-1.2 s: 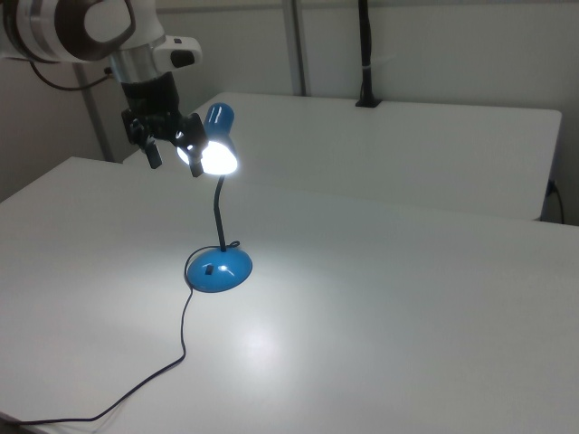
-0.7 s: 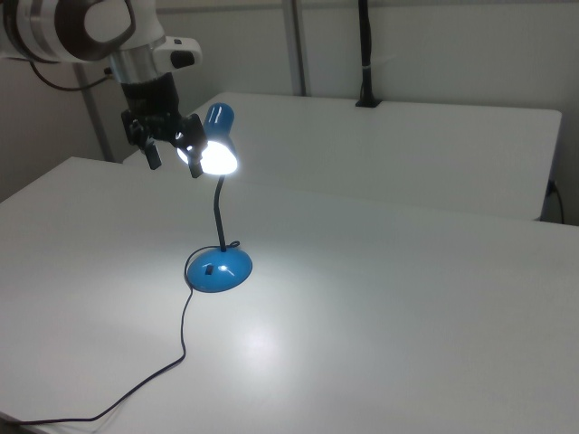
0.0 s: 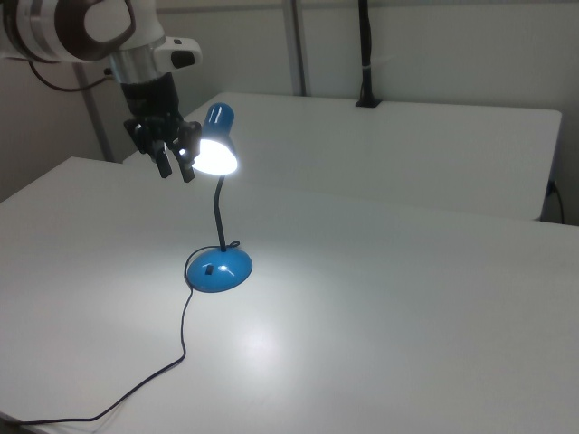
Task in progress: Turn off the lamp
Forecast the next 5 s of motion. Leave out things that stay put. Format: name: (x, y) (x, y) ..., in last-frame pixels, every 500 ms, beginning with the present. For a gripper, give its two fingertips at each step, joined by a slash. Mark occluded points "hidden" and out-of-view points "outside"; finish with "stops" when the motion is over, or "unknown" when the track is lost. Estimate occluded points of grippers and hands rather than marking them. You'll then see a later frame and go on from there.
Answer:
gripper: (192, 179)/(168, 175) (181, 179)/(180, 179) (181, 179)/(180, 179) (178, 188)/(178, 187) (175, 236)/(175, 236) (193, 265)/(193, 265) (202, 274)/(202, 274) (208, 273)/(207, 273) (208, 274)/(208, 274) (204, 279)/(203, 279) (175, 260)/(175, 260)

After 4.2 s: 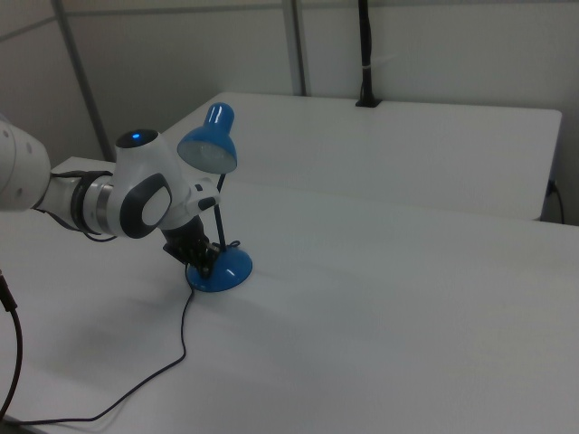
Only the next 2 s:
gripper: (208, 275)/(208, 275) (194, 279)/(193, 279) (167, 243)/(166, 243) (177, 185)/(161, 183) (191, 171)/(154, 165)

